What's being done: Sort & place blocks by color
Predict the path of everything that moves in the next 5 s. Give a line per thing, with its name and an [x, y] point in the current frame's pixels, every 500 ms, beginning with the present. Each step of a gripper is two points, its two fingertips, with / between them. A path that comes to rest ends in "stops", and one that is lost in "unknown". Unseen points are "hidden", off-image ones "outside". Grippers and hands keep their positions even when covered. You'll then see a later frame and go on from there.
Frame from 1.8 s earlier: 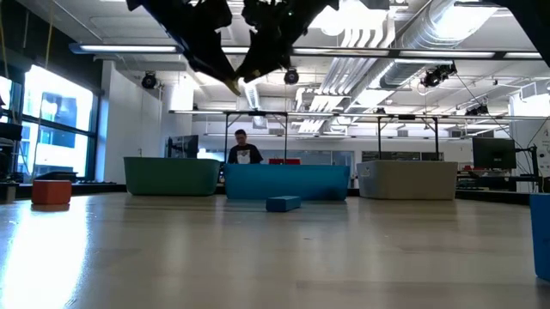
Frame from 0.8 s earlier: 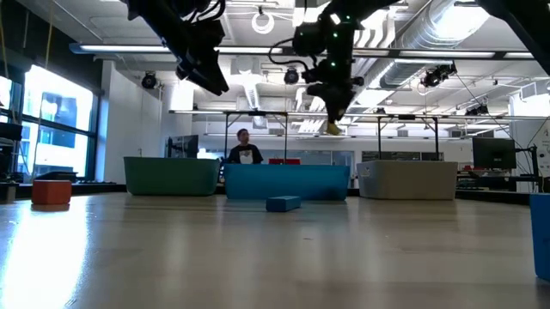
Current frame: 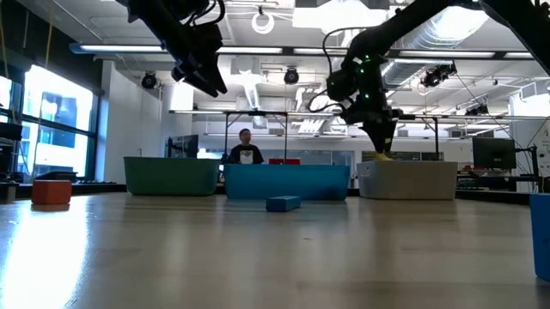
blue cube: [542, 237] [542, 237] [542, 237] [542, 237] [542, 237] [542, 237] [542, 237] [542, 237] [516, 233] [484, 228] [452, 223]
robot's left gripper: [217, 96]/[225, 93] [220, 91]/[229, 89] [217, 93]/[227, 90] [207, 105]/[215, 100] [210, 100]/[214, 93] [214, 92]/[213, 82] [210, 89]/[216, 74] [208, 85]/[214, 69] [206, 83]/[212, 66] [206, 84]/[213, 67] [209, 88]/[214, 74]
robot's right gripper: [382, 153]/[386, 152] [386, 157]/[394, 154] [373, 136]/[384, 142] [359, 109]/[371, 118] [385, 74]/[391, 91] [413, 12]/[410, 50] outside/[448, 30] outside/[491, 99] outside/[539, 190] outside [462, 222]/[437, 222]

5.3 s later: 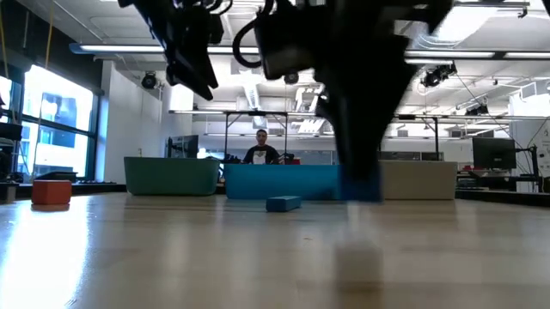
blue cube: [361, 182] [290, 132] [272, 99] [270, 77] [262, 67] [255, 56] [253, 54] [252, 55] [252, 56] [236, 76] [203, 117]
robot's left gripper: [210, 98]/[215, 87] [212, 101]/[214, 91] [228, 88]/[230, 78] [237, 78]/[242, 66] [245, 67]/[248, 52] [251, 59]/[252, 42] [246, 66]/[247, 48] [248, 62]/[249, 47] [248, 58]/[248, 51] [244, 70]/[244, 64] [190, 114]/[193, 114]
robot's right gripper: [365, 185]/[358, 187] [289, 132]/[291, 136] [270, 98]/[273, 102] [268, 75]/[269, 80] [264, 51]/[262, 58] [256, 46]/[255, 53] [252, 45]/[252, 53] [251, 45]/[251, 53] [251, 46]/[251, 53] [253, 50]/[254, 65] [263, 63]/[265, 76]

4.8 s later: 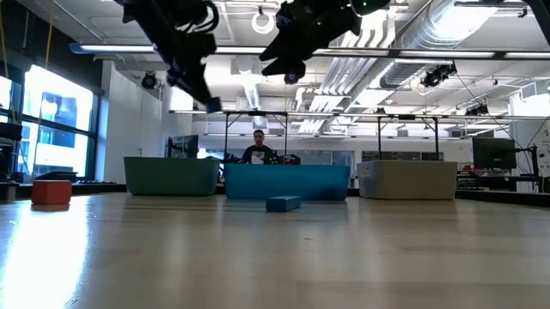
blue cube: [212, 104] [190, 136] [176, 155] hidden hidden hidden hidden hidden hidden hidden hidden
robot's left gripper: [210, 103]/[212, 102] [177, 136]/[181, 136] [169, 155]/[179, 156] [148, 146]/[161, 145] [109, 147]/[125, 146] [64, 157]/[82, 158] [48, 170]/[67, 171] [51, 170]/[70, 171] [48, 174]/[66, 176] [46, 182]/[62, 185] [43, 186]/[58, 189]
robot's right gripper: [259, 59]/[261, 73] [266, 67]/[268, 78] [270, 72]/[273, 81] [273, 74]/[275, 84] [271, 72]/[274, 84] [262, 63]/[264, 76] [256, 54]/[257, 69] stops

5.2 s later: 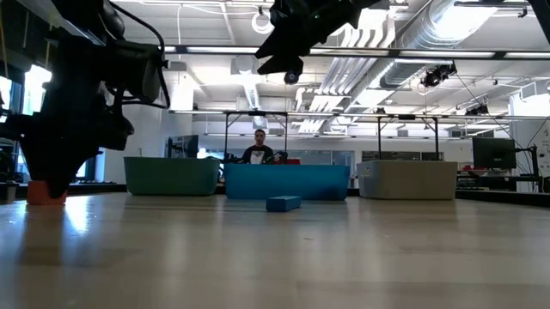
red cube: [47, 192] [124, 167] [207, 129] [239, 129] [252, 149] [248, 156] hidden hidden hidden hidden hidden
robot's left gripper: [39, 191]/[52, 196] [86, 184]/[93, 184] [218, 125]/[224, 117] [244, 109]/[248, 103] [250, 152]/[256, 149] [245, 156]/[254, 150] [243, 129]/[252, 118] [217, 102]/[225, 87] [203, 91]/[208, 73] [199, 91]/[204, 72] [198, 92]/[203, 73]
robot's right gripper: [256, 57]/[258, 72] [255, 59]/[258, 73] [260, 65]/[264, 75] [268, 72]/[272, 81] [272, 77]/[277, 85] [274, 80]/[279, 88] [277, 83]/[278, 92] [281, 81]/[269, 87] [286, 126]/[262, 127] [299, 176]/[275, 174] [302, 193]/[276, 190]

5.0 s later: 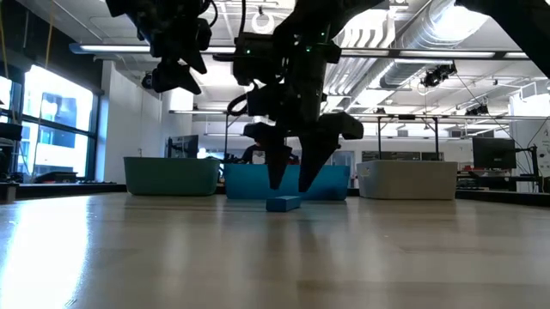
flat blue rectangular block: [284, 203] [280, 203] [276, 197] [266, 173] [238, 115] [243, 109] [230, 95] [228, 95] [220, 104] [207, 118] hidden
robot's left gripper: [198, 92]/[203, 73] [198, 93]/[203, 76] [198, 97]/[203, 82] [195, 104]/[204, 91] [198, 109]/[210, 97] [213, 111]/[224, 98] [218, 106]/[230, 93] [220, 104]/[227, 96] [227, 99]/[228, 97] [187, 126]/[189, 125] [180, 129]/[185, 128]
robot's right gripper: [302, 193]/[276, 190] [305, 211]/[278, 208] [295, 210]/[287, 209] [281, 185]/[277, 183] [247, 126]/[246, 123] [248, 115]/[249, 112] [235, 103]/[237, 100] [230, 101]/[232, 98] [230, 101]/[232, 98] [235, 99]/[239, 94] [228, 91]/[233, 85]

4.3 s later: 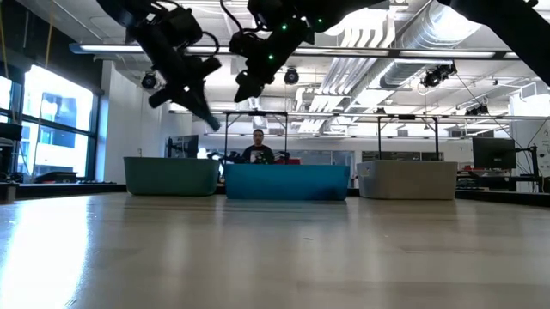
robot's left gripper: [208, 116]/[210, 114] [179, 129]/[183, 128] [180, 129]/[190, 126] [198, 74]/[203, 63] [175, 61]/[174, 46] [151, 79]/[145, 62] [135, 79]/[126, 59] [137, 80]/[128, 63] stops
robot's right gripper: [234, 100]/[238, 95] [229, 95]/[234, 90] [225, 84]/[232, 77] [220, 48]/[229, 50] [233, 55]/[242, 61] [241, 70]/[249, 74] [269, 108]/[276, 113] [348, 98]/[352, 104] [397, 96]/[399, 105] [414, 92]/[412, 104] [419, 100]/[415, 111]

